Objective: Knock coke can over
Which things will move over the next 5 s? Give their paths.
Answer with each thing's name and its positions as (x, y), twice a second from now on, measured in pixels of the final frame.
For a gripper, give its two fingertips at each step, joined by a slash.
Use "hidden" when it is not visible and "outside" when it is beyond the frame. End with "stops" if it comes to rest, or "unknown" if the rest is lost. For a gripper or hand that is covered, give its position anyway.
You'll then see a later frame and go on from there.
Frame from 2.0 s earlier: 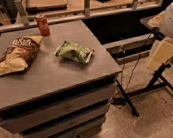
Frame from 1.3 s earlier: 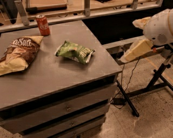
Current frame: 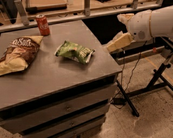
red coke can: (43, 25) (43, 25) (43, 25) (43, 25) (43, 25) (43, 25) (43, 25) (43, 25) (43, 25) (41, 24) (40, 23)
robot gripper: (104, 49)/(118, 16) (88, 44)/(101, 14) (70, 40)/(84, 14) (51, 38)/(67, 16) (41, 35)/(59, 15) (37, 33)/(55, 15) (36, 32)/(52, 16) (35, 31)/(50, 17) (35, 29)/(47, 18) (35, 27)/(45, 18) (35, 25)/(42, 19)

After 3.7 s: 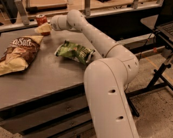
red coke can: (43, 25) (42, 24) (41, 23) (42, 22) (47, 16) (52, 11) (51, 13) (48, 19) (48, 24) (47, 30) (47, 38)
robot gripper: (35, 30)/(49, 18) (35, 29)/(46, 18) (35, 27)/(44, 18) (37, 24)/(44, 18) (42, 19)/(49, 12) (46, 15)/(52, 8) (48, 20)/(52, 12) (49, 27)/(50, 17) (51, 33)/(46, 22) (52, 38)/(44, 28) (53, 44)/(43, 34)

